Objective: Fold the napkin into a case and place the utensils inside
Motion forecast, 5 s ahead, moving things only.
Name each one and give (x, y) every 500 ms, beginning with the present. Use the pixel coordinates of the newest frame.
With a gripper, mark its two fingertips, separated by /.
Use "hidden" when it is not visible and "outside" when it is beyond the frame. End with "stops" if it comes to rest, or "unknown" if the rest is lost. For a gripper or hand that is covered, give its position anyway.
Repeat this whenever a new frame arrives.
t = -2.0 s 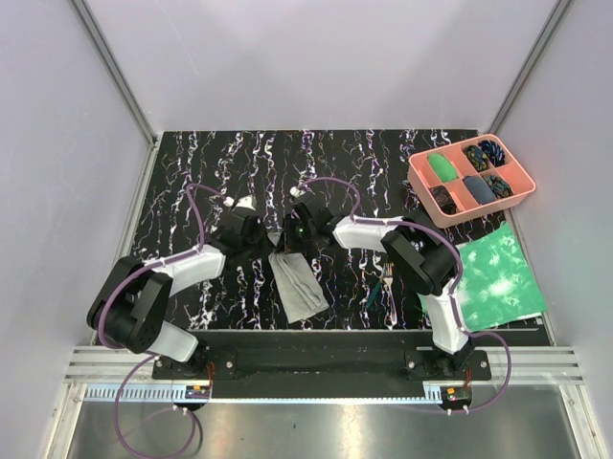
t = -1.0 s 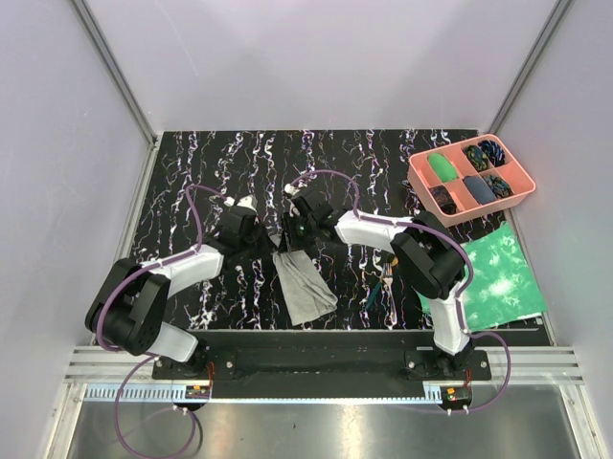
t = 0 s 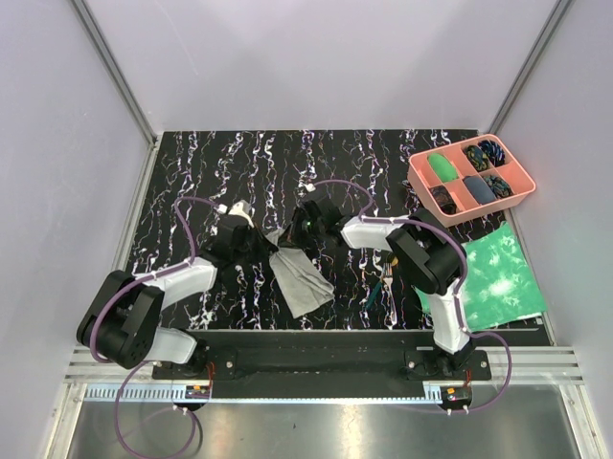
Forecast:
robot's left gripper: (278, 249)/(278, 249) (272, 243)/(272, 243) (267, 239)/(267, 239) (268, 242)/(268, 242) (269, 242)/(269, 242) (270, 243)/(270, 243) (270, 244)/(270, 244) (271, 246)/(273, 245) (270, 234)/(274, 232) (274, 243)/(277, 242) (267, 236)/(271, 234)
robot's right gripper: (277, 244)/(277, 244) (273, 248)/(273, 248) (267, 244)/(275, 246) (280, 241)/(282, 242) (278, 244)/(278, 244) (273, 244)/(273, 244) (269, 248)/(269, 248) (277, 244)/(277, 244) (309, 243)/(309, 243) (323, 256)/(326, 255) (317, 278)/(332, 271)

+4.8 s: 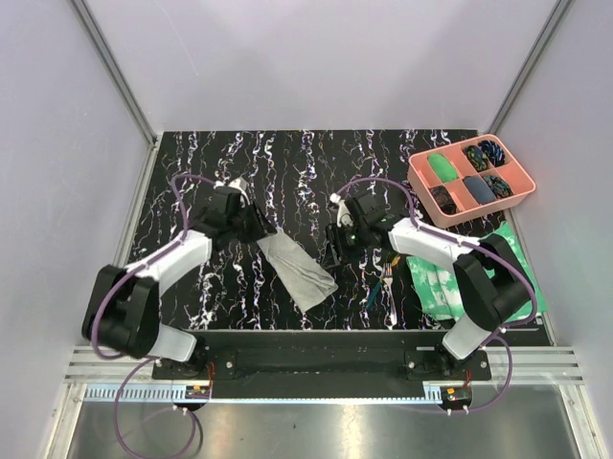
robot's left gripper: (269, 233)/(276, 231) (281, 285)/(283, 284) (295, 285)/(295, 285) (295, 291)/(295, 291) (299, 295)/(299, 295) (303, 296)/(303, 296) (297, 296)/(297, 296) (268, 258)/(275, 254) (275, 256)/(281, 254) (281, 256)/(285, 255) (285, 252)/(285, 252)
robot's right gripper: (323, 267)/(332, 265) (314, 284)/(332, 269) (316, 294)/(331, 277) (321, 287)/(327, 280) (317, 285)/(317, 285) (307, 293)/(307, 293) (310, 304)/(310, 304) (310, 304)/(310, 304) (309, 304)/(309, 304) (307, 303)/(307, 303) (303, 299)/(303, 299)

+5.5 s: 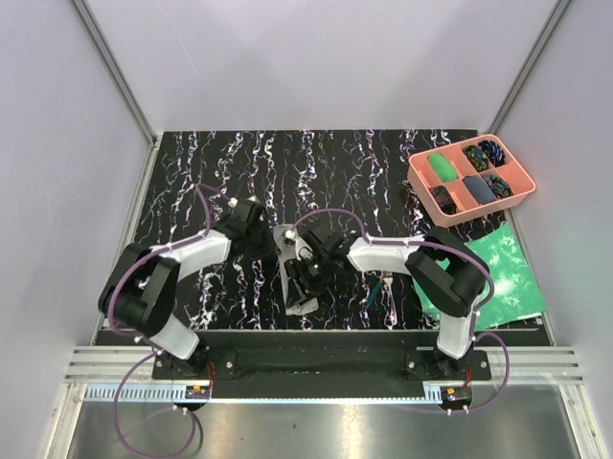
robot's left gripper: (276, 252)/(280, 251) (271, 256)/(286, 251) (282, 272)/(285, 270) (289, 286)/(290, 285) (289, 293)/(292, 291) (294, 295)/(294, 295) (294, 297)/(294, 297) (291, 297)/(291, 297) (292, 299)/(292, 299) stops
robot's right gripper: (288, 306)/(299, 303) (301, 286)/(317, 283) (306, 295)/(319, 292) (298, 295)/(317, 283) (311, 300)/(323, 290) (315, 294)/(315, 294) (305, 300)/(319, 290) (303, 299)/(317, 287) (307, 301)/(314, 295) (309, 304)/(314, 300) (312, 302)/(312, 302)

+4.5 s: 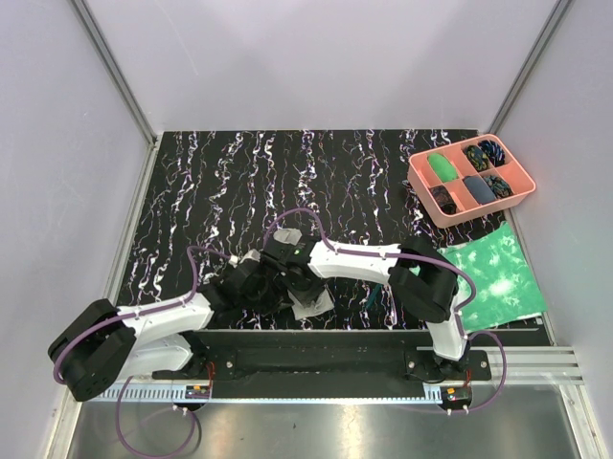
robot's left gripper: (292, 302)/(292, 302) (293, 303)/(293, 303) (294, 303)/(294, 303) (300, 304)/(300, 304) (297, 302)/(298, 301) (286, 258)/(288, 255) (293, 258)/(295, 257) (290, 255)/(291, 254) (289, 254)/(289, 254) (283, 241)/(285, 239) (276, 284)/(279, 283)
robot's right gripper: (309, 304)/(314, 300) (312, 302)/(312, 302) (309, 294)/(309, 294) (299, 298)/(299, 298) (307, 306)/(307, 306) (303, 305)/(303, 305) (305, 302)/(311, 300) (314, 278)/(327, 276) (305, 291)/(307, 291) (295, 299)/(300, 298) (296, 295)/(308, 291)

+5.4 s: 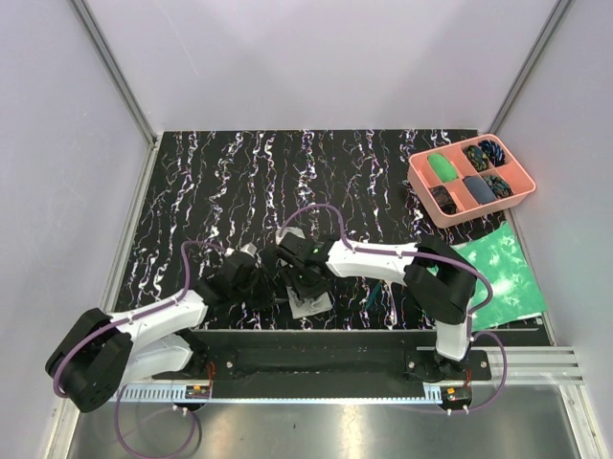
robot's left gripper: (285, 298)/(287, 297) (286, 300)/(288, 299) (293, 302)/(295, 301) (296, 303)/(296, 302) (285, 296)/(287, 295) (287, 267)/(289, 266) (291, 270)/(291, 270) (291, 270)/(291, 270) (291, 270)/(292, 270) (290, 270)/(290, 269) (283, 269)/(285, 266)
robot's right gripper: (299, 304)/(314, 297) (310, 298)/(313, 297) (309, 295)/(309, 295) (299, 299)/(299, 299) (297, 300)/(297, 300) (297, 300)/(297, 300) (298, 299)/(306, 296) (290, 295)/(305, 288) (291, 301)/(306, 292) (289, 302)/(303, 294) (298, 295)/(298, 295)

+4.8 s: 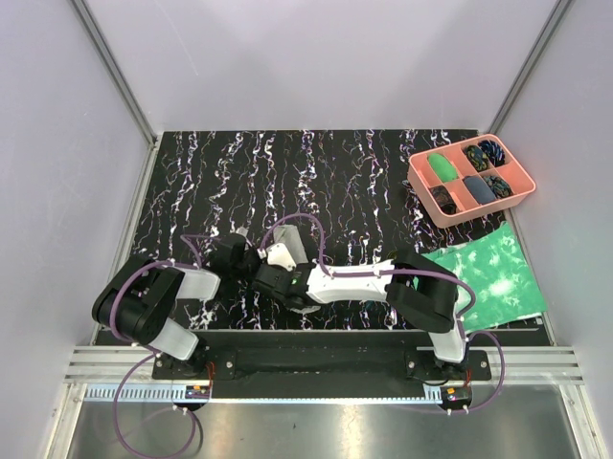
grey cloth napkin: (293, 270) (293, 276) (273, 281) (279, 283) (286, 284) (303, 284) (303, 285) (302, 286) (299, 285) (286, 281) (268, 274)
robot's left gripper: (288, 269)/(288, 268) (264, 252)/(268, 248) (235, 266)/(239, 263) (246, 286)/(249, 284) (266, 260)/(269, 258) (282, 256)/(287, 253) (276, 248)/(292, 241) (286, 255)/(300, 249) (292, 256)/(297, 253) (275, 248)/(275, 248) (251, 244)/(251, 244)
robot's right gripper: (298, 295)/(298, 294) (294, 302)/(294, 302) (273, 302)/(273, 302) (280, 300)/(280, 300) (286, 302)/(286, 302) (300, 306)/(300, 306) (300, 306)/(300, 306) (299, 307)/(299, 307) (298, 307)/(298, 307) (287, 302)/(287, 302) (267, 299)/(272, 300)

